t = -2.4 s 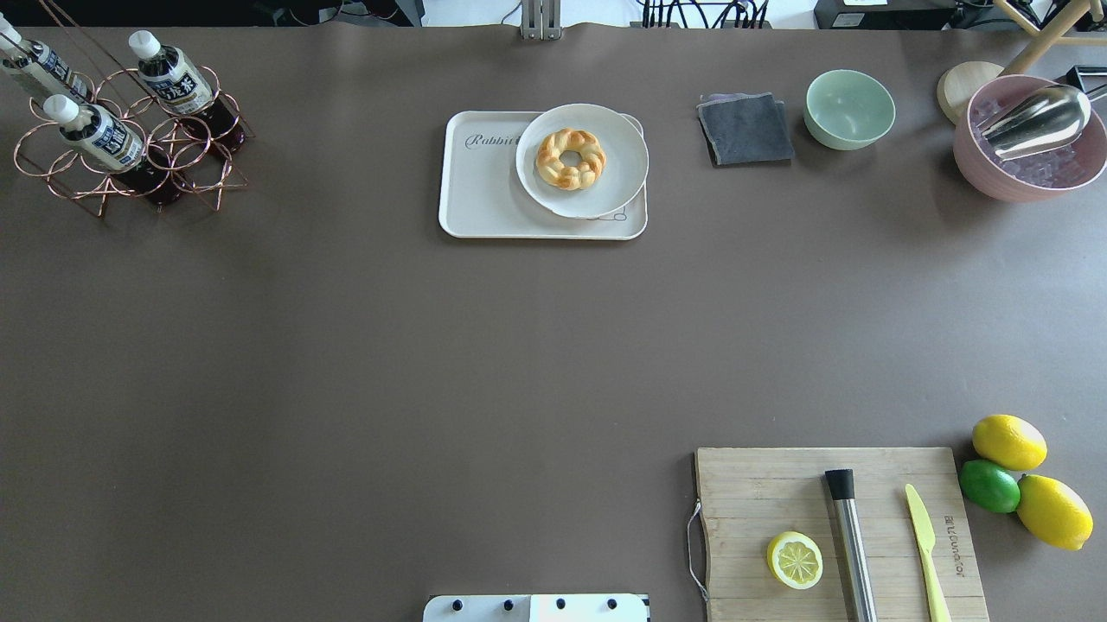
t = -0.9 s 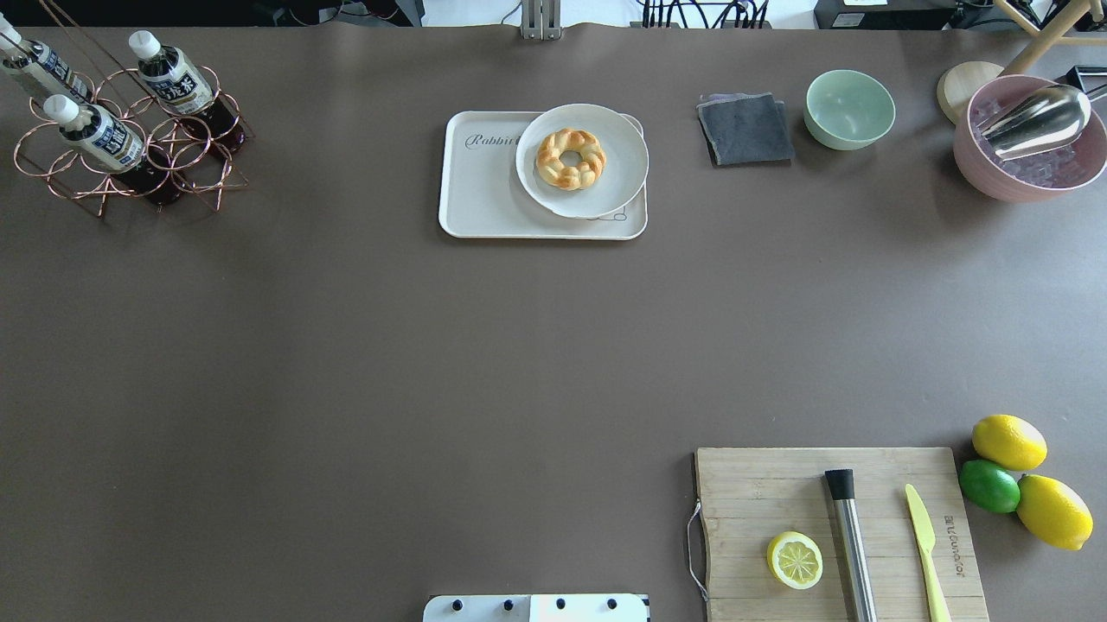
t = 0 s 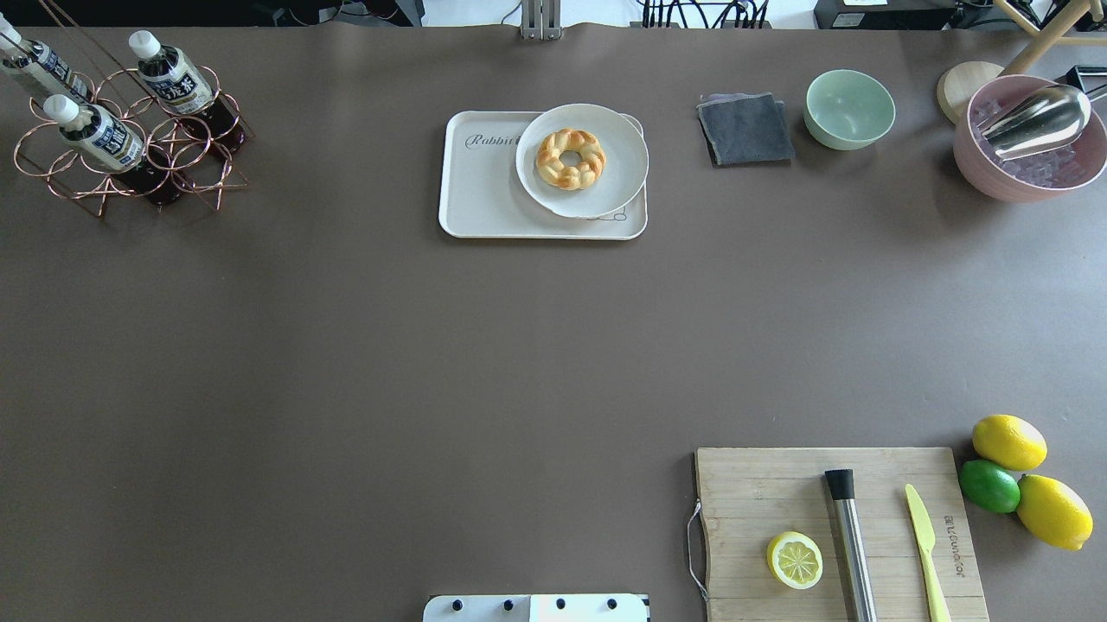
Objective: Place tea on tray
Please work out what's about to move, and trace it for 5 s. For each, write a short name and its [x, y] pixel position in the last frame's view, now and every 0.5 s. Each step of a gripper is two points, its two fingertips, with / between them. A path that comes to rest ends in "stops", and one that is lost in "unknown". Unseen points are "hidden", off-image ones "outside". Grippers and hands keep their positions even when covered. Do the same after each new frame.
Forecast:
robot's left gripper: outside outside outside outside outside outside outside outside outside/[16, 157] outside/[70, 153] outside/[62, 145]

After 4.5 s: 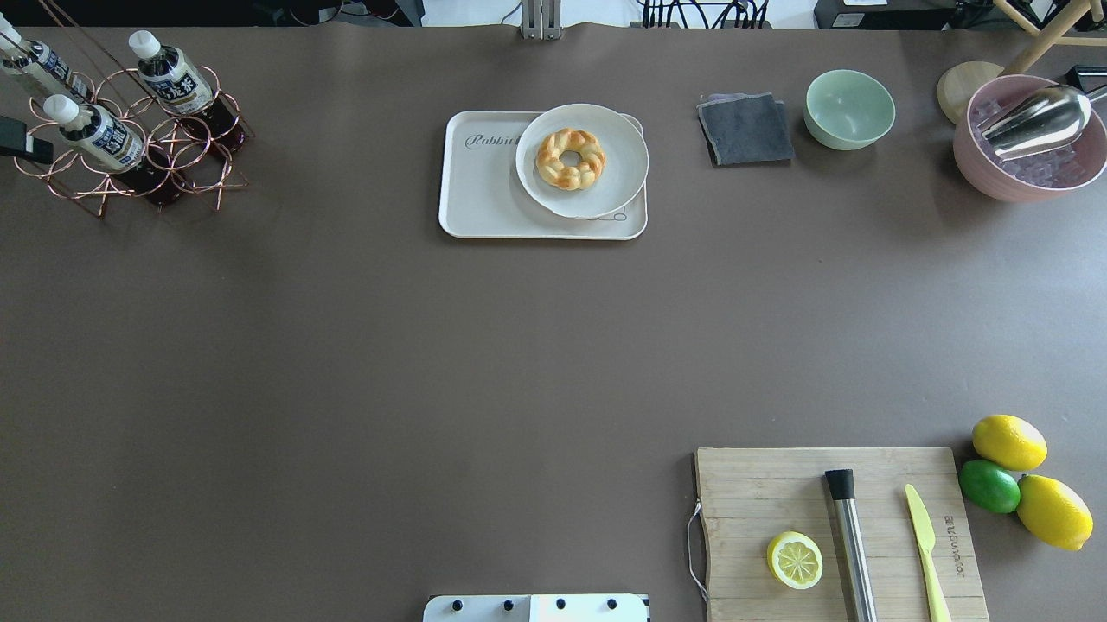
tea bottle with white cap: [119, 154] [119, 154] [119, 154] [119, 154] [119, 154] [119, 154] [119, 154] [119, 154] [119, 143] [116, 133] [93, 112]
tea bottle with white cap: [55, 85] [55, 85] [55, 85] [55, 85] [55, 85] [55, 85] [55, 85] [55, 85] [58, 97] [62, 114] [64, 119]
robot's left gripper: outside/[70, 153] outside/[63, 145] [16, 114]/[91, 127] [27, 111]/[100, 122] [32, 115]/[100, 123] [39, 108]/[95, 115] [46, 102]/[99, 109] [66, 106]/[92, 109] [66, 93]/[91, 96] [45, 57]/[70, 57] [3, 29]/[31, 31]

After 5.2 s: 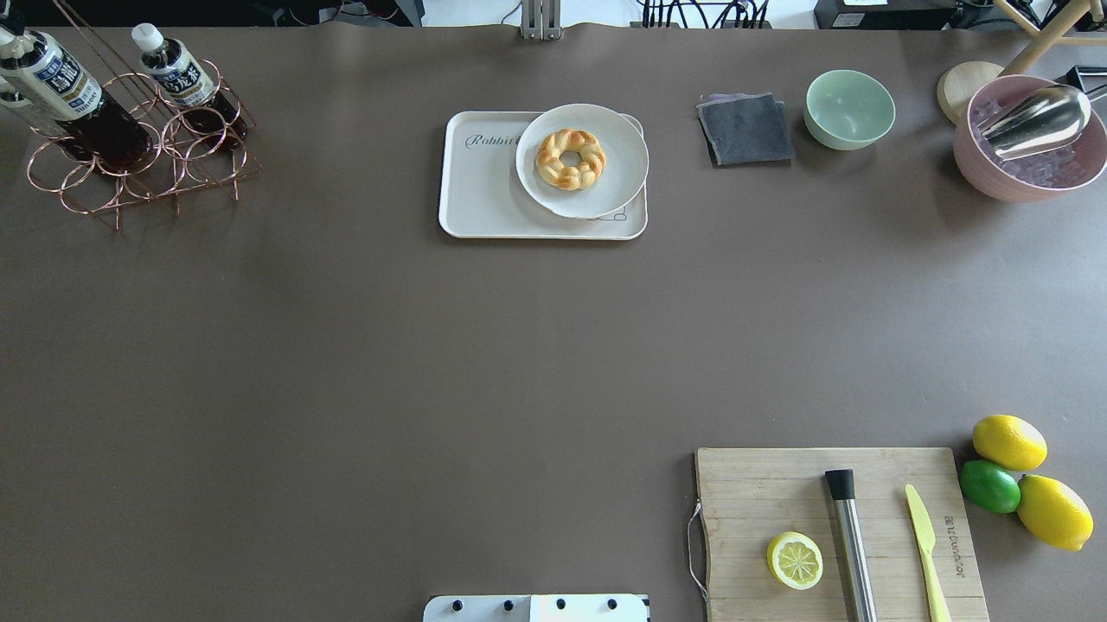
tea bottle with white cap: [81, 102] [118, 89] [238, 123] [406, 189] [476, 249] [519, 319] [528, 341] [536, 356] stops
robot's left gripper: outside/[26, 25] [62, 8]/[93, 8] [268, 75]/[299, 74] [413, 153]/[444, 151] [484, 241]/[515, 239] [505, 287]/[535, 286] [513, 315]/[543, 314] [517, 316]/[546, 315] [501, 310]/[561, 308] [473, 273]/[561, 271] [383, 183]/[471, 187]

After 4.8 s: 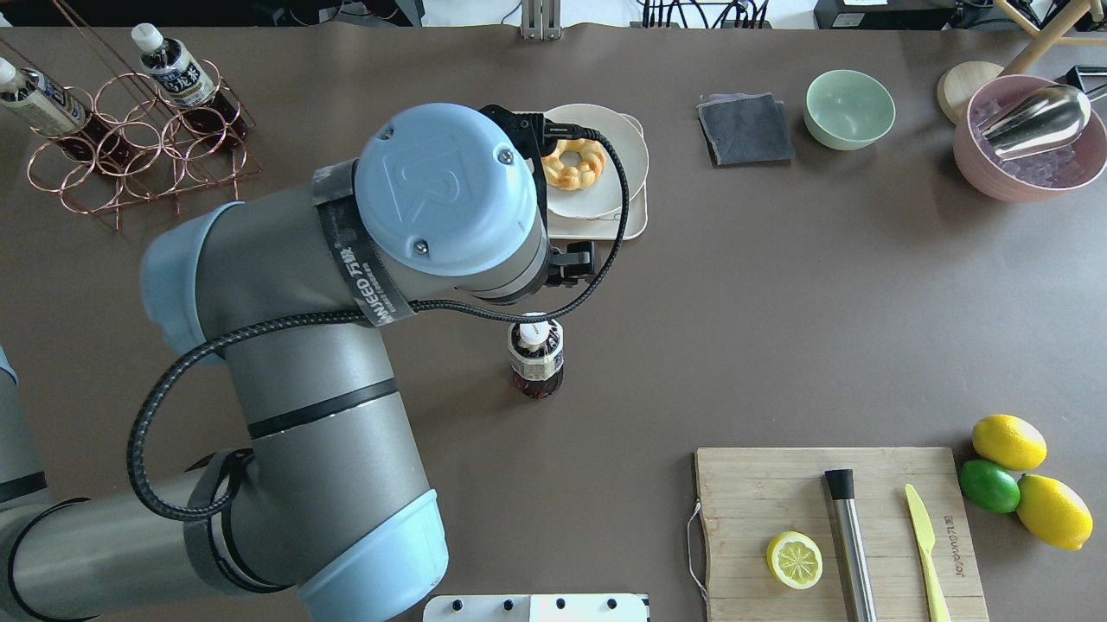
robot's left gripper: [430, 231]/[518, 232] [302, 125]/[388, 135] [191, 105]/[273, 113] [11, 140]/[93, 139] outside outside outside outside outside outside outside
robot's right gripper: outside outside [965, 150]/[1040, 164] [804, 205]/[880, 213] [671, 236]/[750, 252] [588, 248]/[674, 262] [522, 264]/[606, 279] [488, 306]/[571, 317] [494, 323]/[574, 329] [500, 327]/[571, 333] [517, 329]/[546, 331]

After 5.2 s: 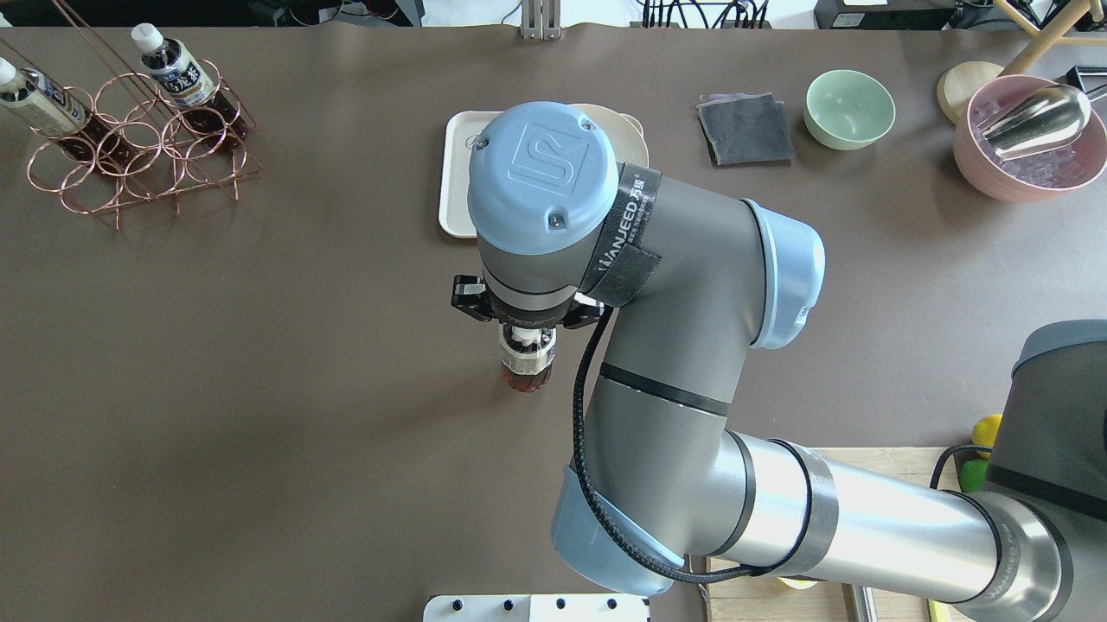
tea bottle with white cap: [528, 349] [528, 328] [528, 316] hidden hidden hidden [479, 146] [479, 141] [479, 136] hidden hidden
robot's right gripper: [513, 324]/[542, 326] [511, 286]/[543, 289] [487, 189]/[518, 191] [467, 111]/[495, 114] [477, 100]/[504, 103] [468, 104]/[494, 107] [453, 93]/[479, 96] [452, 84]/[477, 87] [449, 91]/[474, 94] [438, 94]/[482, 99] [405, 71]/[479, 80]

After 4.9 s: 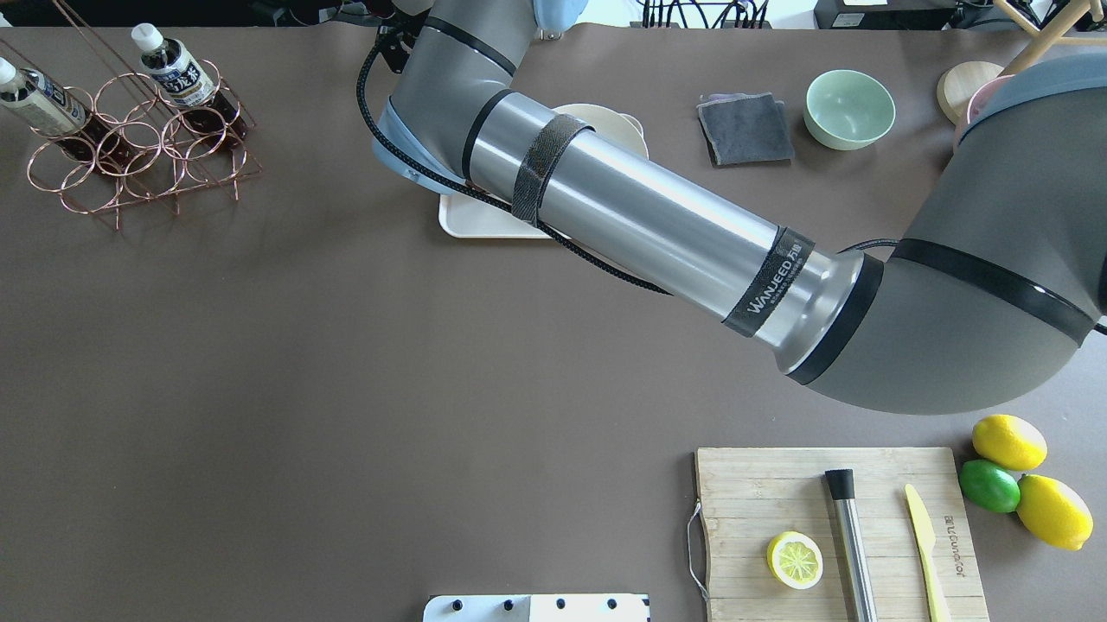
robot's right gripper: [408, 76]/[480, 85] [416, 57]/[498, 64] [554, 96]/[635, 93] [742, 107]/[826, 94] [957, 155]/[1042, 130] outside outside outside stops

